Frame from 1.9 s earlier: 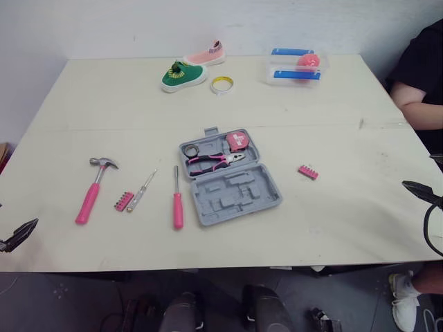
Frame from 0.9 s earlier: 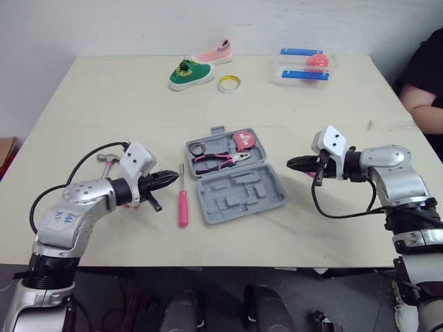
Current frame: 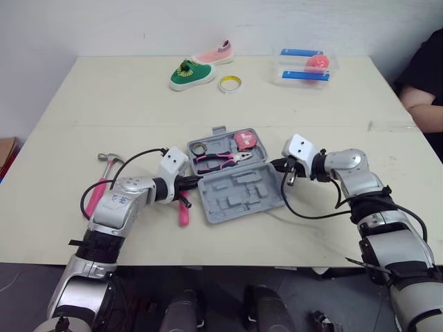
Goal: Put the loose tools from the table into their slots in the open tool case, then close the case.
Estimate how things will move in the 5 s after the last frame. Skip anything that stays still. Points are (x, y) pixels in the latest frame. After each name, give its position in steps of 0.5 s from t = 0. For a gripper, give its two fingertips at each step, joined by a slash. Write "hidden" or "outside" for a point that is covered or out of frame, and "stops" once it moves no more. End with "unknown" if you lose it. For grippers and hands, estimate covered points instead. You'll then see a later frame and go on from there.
grey tool case: (237, 175) (250, 188) (250, 194) (249, 200) (250, 202) (246, 201) (247, 201) (249, 202) (252, 202) stops
left gripper: (201, 177)/(204, 178) (211, 185)/(213, 186) (201, 182)/(203, 184) (192, 180)/(194, 183) (46, 180)/(74, 194) (18, 178)/(51, 195) (54, 182)/(85, 196) (97, 188)/(125, 197) (141, 194)/(165, 199) (147, 189)/(170, 194) (155, 185)/(161, 187)
right gripper: (269, 162)/(269, 165) (280, 178)/(280, 180) (291, 182)/(291, 184) (302, 185)/(301, 188) (375, 174)/(360, 196) (387, 165)/(367, 193) (359, 164)/(343, 195) (326, 164)/(315, 199) (293, 165)/(287, 203) (292, 165)/(285, 203) (289, 167)/(286, 208)

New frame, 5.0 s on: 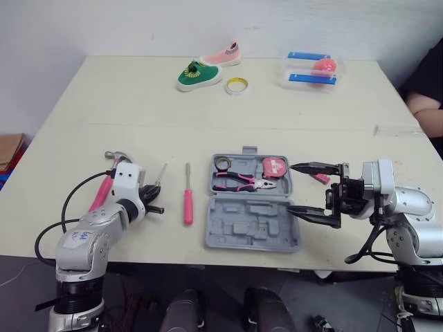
clear tester screwdriver: (155, 187) (179, 174) (222, 195) (240, 204) (243, 204) (245, 204) stops
pink-handled hammer: (109, 180) (111, 179) (109, 180) (109, 180) (111, 179) (113, 178) (114, 177) (116, 176) stops
left gripper: (155, 185)/(161, 187) (186, 169)/(189, 175) (221, 192)/(224, 197) (238, 202)/(240, 207) (242, 201)/(244, 206) (245, 200)/(247, 204) (249, 198)/(251, 202) (251, 199)/(252, 203) (251, 202)/(253, 205) (251, 203)/(252, 206) (181, 193)/(194, 205)
right gripper: (289, 167)/(286, 208) (311, 168)/(304, 206) (314, 177)/(308, 215) (313, 181)/(306, 218) (311, 181)/(304, 219) (310, 182)/(303, 220) (309, 183)/(302, 220) (310, 184)/(303, 221) (311, 185)/(304, 222) (311, 187)/(303, 223) (334, 184)/(323, 218)

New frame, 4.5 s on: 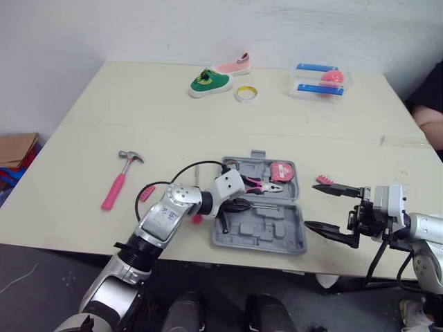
pink-handled hammer: (121, 178) (118, 179) (115, 180) (112, 182) (110, 183) (107, 184) (130, 177) (153, 169) (182, 170) (234, 202) (254, 216)
pink bit holder: (146, 193) (143, 194) (141, 195) (138, 196) (136, 197) (134, 198) (134, 197) (135, 196) (136, 196) hidden hidden
left gripper: (251, 203)/(252, 206) (181, 193)/(194, 205) (112, 183)/(135, 203) (70, 179)/(100, 200) (70, 183)/(100, 195) (69, 187)/(100, 190) (99, 181)/(121, 187) (129, 175)/(141, 184) (163, 175)/(168, 186) (216, 200)/(219, 209) (235, 212)/(237, 221)
right gripper: (311, 187)/(303, 223) (334, 184)/(323, 218) (357, 180)/(344, 213) (362, 176)/(348, 208) (340, 168)/(328, 203) (318, 161)/(308, 199) (322, 168)/(313, 206) (327, 174)/(319, 213) (333, 182)/(326, 222) (343, 197)/(337, 237) (344, 202)/(338, 242)

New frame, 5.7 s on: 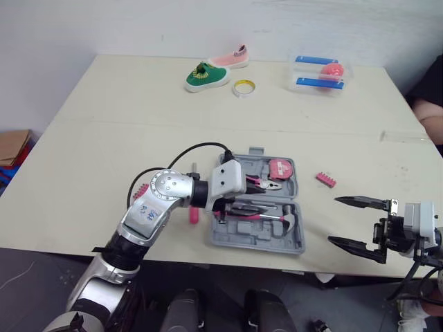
pink bit holder: (142, 192) (142, 192) (144, 192) (143, 194) (142, 195) hidden (138, 196) (136, 197) (135, 197) (136, 197) (178, 202)
left gripper: (266, 192)/(267, 210) (255, 213)/(256, 216) (258, 213)/(258, 216) (258, 209)/(259, 212) (258, 205)/(259, 208) (164, 170)/(178, 191) (12, 211)/(48, 222) (90, 183)/(116, 200) (125, 190)/(149, 203) (132, 195)/(142, 202) (176, 197)/(180, 208)
right gripper: (334, 199)/(327, 238) (333, 194)/(325, 232) (332, 199)/(323, 236) (333, 198)/(323, 235) (334, 197)/(324, 234) (359, 192)/(347, 226) (406, 199)/(386, 227) (338, 176)/(327, 211) (303, 173)/(295, 211) (303, 178)/(295, 216) (311, 184)/(305, 223)

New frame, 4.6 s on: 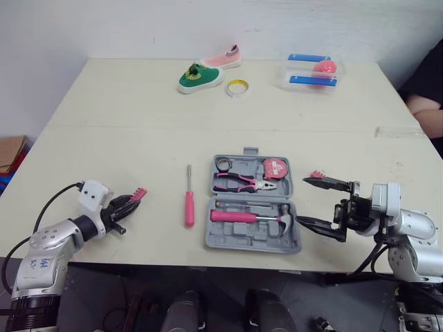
pink bit holder: (136, 196) (188, 203) (214, 222) (221, 226) (222, 225) (222, 224) (224, 224) (223, 225) (222, 225) (221, 225) (218, 225)
left gripper: (134, 196)/(141, 201) (187, 197)/(190, 210) (209, 220)/(212, 229) (215, 225)/(218, 232) (218, 212)/(220, 221) (221, 195)/(221, 207) (223, 217)/(224, 220) (209, 189)/(213, 199) (148, 175)/(162, 193) (81, 176)/(107, 199) (130, 169)/(149, 199)
right gripper: (302, 179)/(296, 217) (313, 185)/(308, 224) (316, 188)/(310, 227) (316, 189)/(310, 226) (313, 185)/(305, 223) (308, 181)/(300, 219) (308, 183)/(300, 221) (335, 179)/(321, 209) (386, 190)/(362, 211) (420, 199)/(391, 216) (364, 174)/(346, 194)

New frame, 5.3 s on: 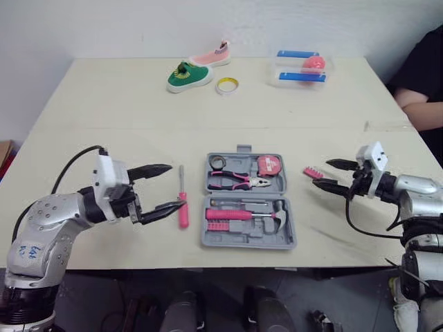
pink bit holder: (314, 174) (312, 174) (310, 174) (300, 177) (273, 213) (259, 226) (253, 225) (251, 228) stops
left gripper: (173, 167)/(187, 202) (175, 173)/(187, 209) (177, 179)/(187, 217) (187, 181)/(195, 221) (196, 189)/(202, 229) (200, 194)/(204, 235) (199, 199)/(204, 240) (198, 200)/(204, 241) (198, 199)/(204, 240) (184, 195)/(194, 231) (166, 189)/(181, 220)
right gripper: (325, 162)/(311, 181) (320, 166)/(310, 181) (316, 171)/(309, 180) (305, 173)/(300, 183) (277, 207)/(275, 218) (262, 219)/(261, 232) (255, 218)/(254, 231) (253, 219)/(252, 233) (255, 214)/(259, 237) (259, 213)/(264, 232) (265, 214)/(267, 225)

